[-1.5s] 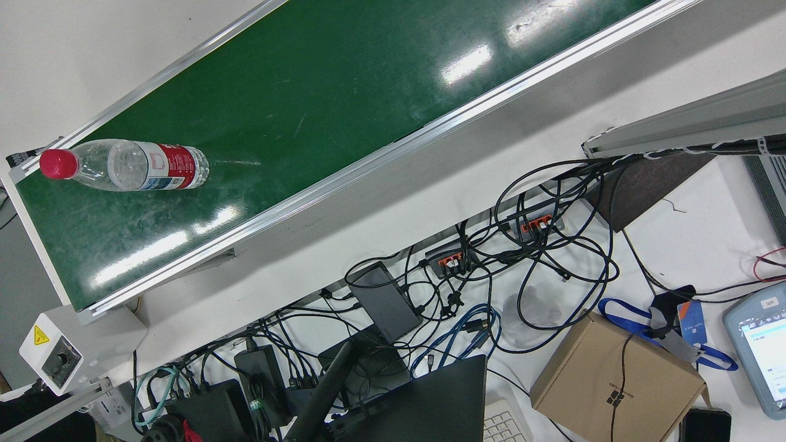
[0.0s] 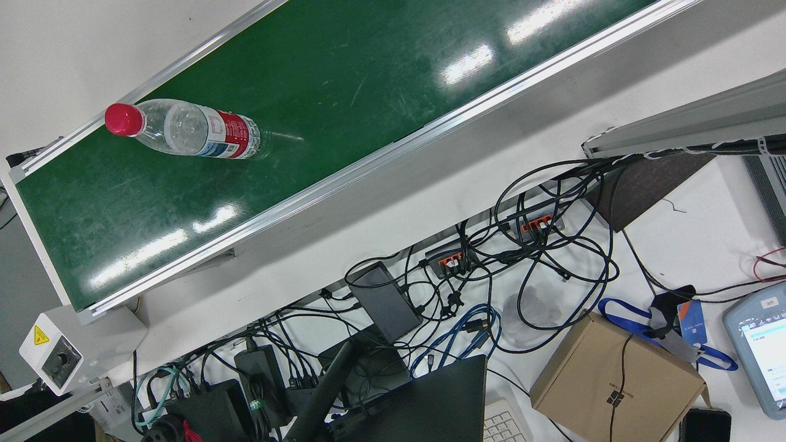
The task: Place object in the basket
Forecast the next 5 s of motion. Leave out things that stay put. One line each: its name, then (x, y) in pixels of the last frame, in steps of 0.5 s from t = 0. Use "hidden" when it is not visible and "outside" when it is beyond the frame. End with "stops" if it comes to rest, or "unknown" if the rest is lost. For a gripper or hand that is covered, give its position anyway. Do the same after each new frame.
clear plastic bottle with red cap: (187, 130) (209, 117) (231, 104) (253, 90) (277, 74) (301, 59) (325, 44) (349, 29) (373, 15) (397, 3) (424, 0)

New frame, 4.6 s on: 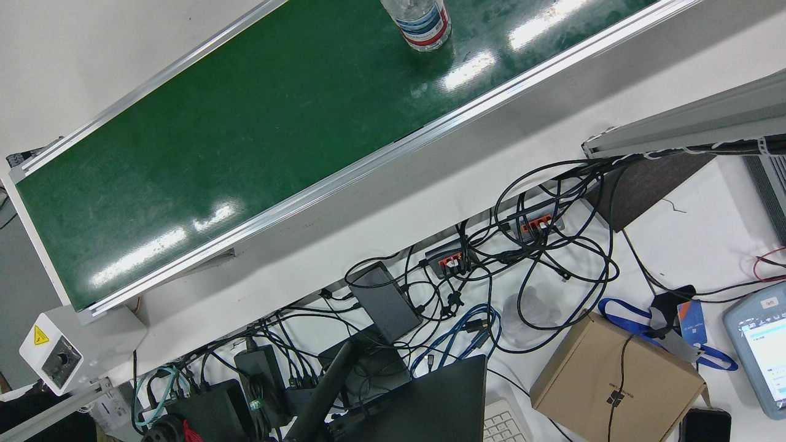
clear plastic bottle with red cap: (404, 0) (432, 0) (457, 0) (475, 0) hidden hidden hidden hidden hidden hidden hidden

